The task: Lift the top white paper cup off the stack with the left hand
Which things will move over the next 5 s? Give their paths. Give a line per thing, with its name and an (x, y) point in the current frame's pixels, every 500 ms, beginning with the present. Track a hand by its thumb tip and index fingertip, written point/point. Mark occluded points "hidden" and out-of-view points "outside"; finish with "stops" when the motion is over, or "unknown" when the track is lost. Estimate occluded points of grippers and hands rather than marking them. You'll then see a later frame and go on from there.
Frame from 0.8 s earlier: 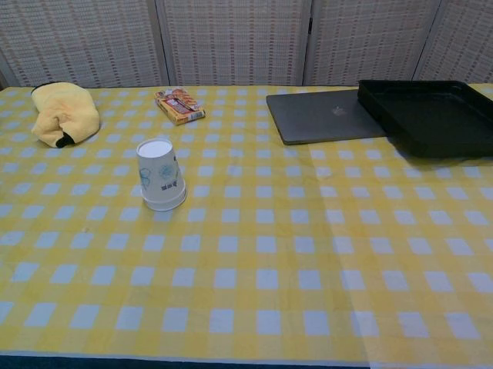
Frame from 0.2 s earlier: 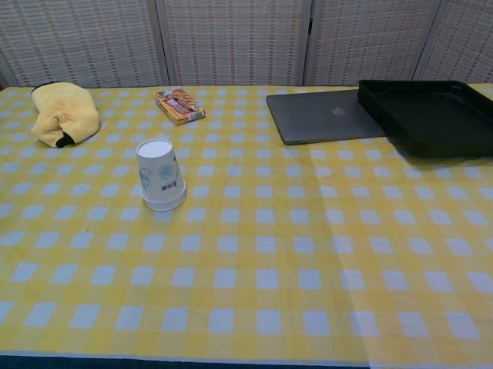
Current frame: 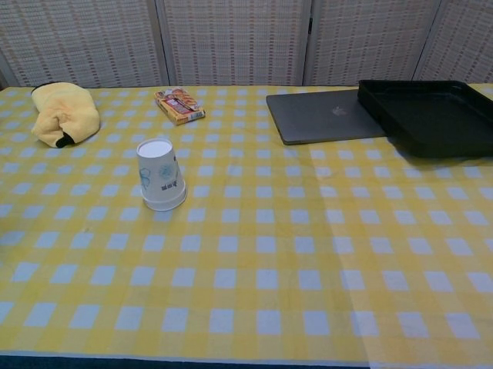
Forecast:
white paper cup with blue flowers: (160, 172) (160, 172) (160, 172) (160, 172) (160, 172) (160, 172) (161, 173) (159, 162) (138, 128) (98, 136) (91, 164)
five-fingered robot hand: outside (3, 174)/(56, 110) (95, 161)/(139, 113) (135, 163)/(173, 125) (135, 166)/(167, 135) (140, 166)/(168, 139) (145, 165)/(169, 142) (143, 154)/(168, 130) (118, 118)/(145, 90) (75, 127)/(103, 100) (68, 157)/(94, 130)

